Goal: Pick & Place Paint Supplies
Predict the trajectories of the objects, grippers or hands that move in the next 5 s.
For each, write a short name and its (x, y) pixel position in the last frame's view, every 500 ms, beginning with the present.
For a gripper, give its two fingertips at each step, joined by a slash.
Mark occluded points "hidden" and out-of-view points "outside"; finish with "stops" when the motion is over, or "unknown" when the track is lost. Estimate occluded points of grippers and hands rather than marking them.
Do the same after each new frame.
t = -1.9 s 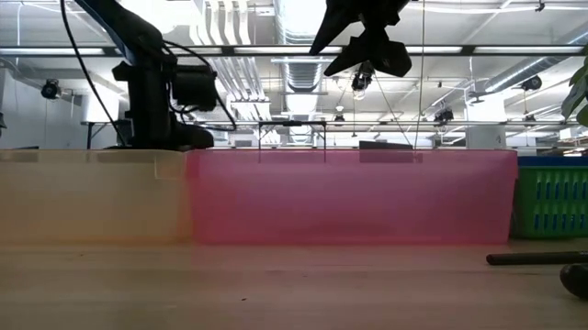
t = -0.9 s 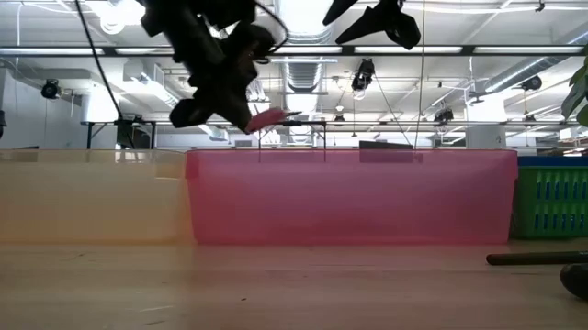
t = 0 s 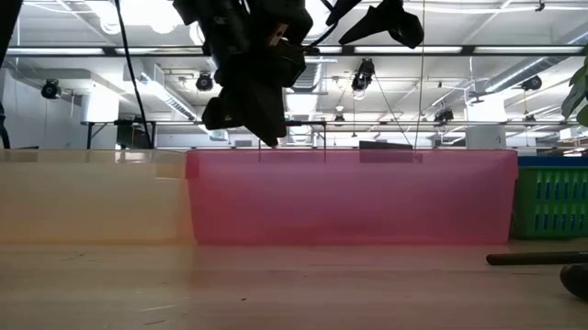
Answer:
translucent orange bin: (92, 196) (92, 196) (92, 196) (92, 196) (92, 196) (92, 196) (92, 196) (92, 196) (92, 196) (92, 196) (92, 159)
robot's left gripper: (273, 143)/(280, 134) (241, 25)/(238, 5) outside outside outside outside outside outside outside outside outside
robot's right gripper: (329, 26)/(340, 42) (329, 26)/(340, 42) (331, 23)/(342, 39) (335, 13)/(345, 30) (339, 7)/(349, 24) (340, 7)/(350, 25) (340, 8)/(351, 26) (343, 12)/(354, 29) stops

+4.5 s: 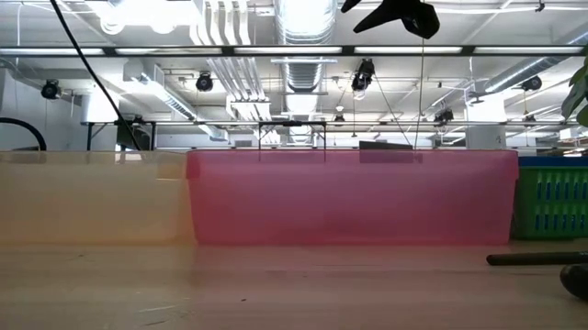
translucent orange bin: (92, 196) (92, 159) (92, 130) (92, 130) (92, 130) (92, 130) (95, 131) (99, 132) (101, 134) (102, 135) (101, 151)
fluffy brush with copper ferrule: hidden hidden hidden hidden hidden hidden hidden (14, 160) (21, 144) hidden hidden
robot's right gripper: (344, 13)/(354, 30) (343, 13)/(354, 30) (343, 13)/(354, 30) (343, 13)/(354, 30) (343, 13)/(354, 30) (344, 11)/(354, 28) (345, 8)/(355, 26) (345, 9)/(355, 27) (346, 15)/(357, 32) (347, 19)/(357, 36) (348, 24)/(359, 41)

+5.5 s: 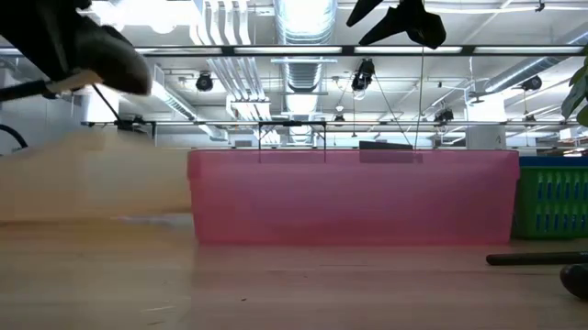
translucent orange bin: (98, 178) (96, 198) stops
fluffy brush with copper ferrule: (73, 81) (82, 109) (97, 147) hidden hidden hidden hidden hidden hidden hidden hidden
robot's left gripper: (74, 86)/(62, 80) (96, 119)/(91, 117) (114, 152)/(108, 151) (71, 176)/(51, 170) (32, 179)/(32, 178) (117, 156)/(117, 154) (137, 157)/(137, 156) (84, 83)/(69, 64) (28, 141)/outside (5, 163)/outside outside
robot's right gripper: (349, 27)/(360, 44) (349, 29)/(360, 45) (350, 29)/(361, 46) (352, 26)/(363, 43) (358, 26)/(369, 44) (363, 31)/(375, 49) (376, 33)/(388, 51) (393, 39)/(404, 58) stops

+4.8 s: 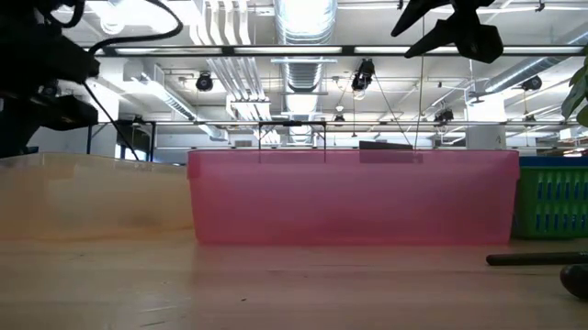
translucent orange bin: (94, 196) (94, 196) (87, 194) (93, 177) (93, 196) stops
robot's left gripper: outside outside outside outside outside outside outside (0, 181)/outside (24, 108)/outside outside outside
robot's right gripper: (393, 38)/(404, 56) (393, 38)/(405, 57) (393, 39)/(404, 57) (393, 38)/(404, 57) (393, 38)/(405, 56) (394, 38)/(405, 56) (394, 37)/(405, 56) (395, 36)/(406, 55) (395, 36)/(406, 55) (386, 23)/(396, 44) outside

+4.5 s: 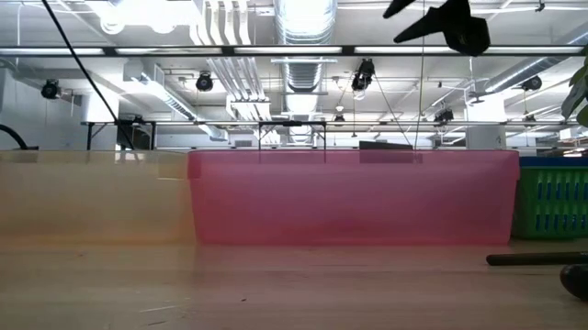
black brush with silver ferrule: (576, 280) (576, 280) (576, 280) (576, 280) (576, 280) (576, 280) (576, 280) (576, 280) hidden (406, 25) (273, 20)
robot's left gripper: outside outside outside outside (217, 6)/outside (215, 6)/outside (218, 11)/(215, 0) (218, 4)/outside (213, 2)/outside (179, 30)/(176, 22) outside
robot's right gripper: (385, 20)/(394, 41) outside outside outside outside outside outside outside outside (411, 72)/(411, 72) (280, 42)/(280, 42)

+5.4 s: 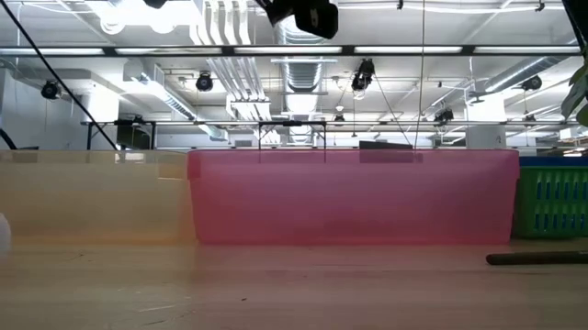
black brush with silver ferrule: (262, 3) (260, 6) (260, 5) (198, 35) (107, 83) hidden hidden hidden hidden hidden hidden
robot's left gripper: outside outside outside outside (93, 76)/(88, 71) (18, 105)/(11, 101) (75, 126)/(47, 116) (137, 40)/(122, 13) outside outside outside
robot's right gripper: (277, 18)/(277, 18) (276, 20)/(276, 20) (277, 20)/(277, 20) outside/(274, 13) outside/(304, 9) outside/(308, 18) outside/(311, 22) outside/(388, 27) outside outside outside

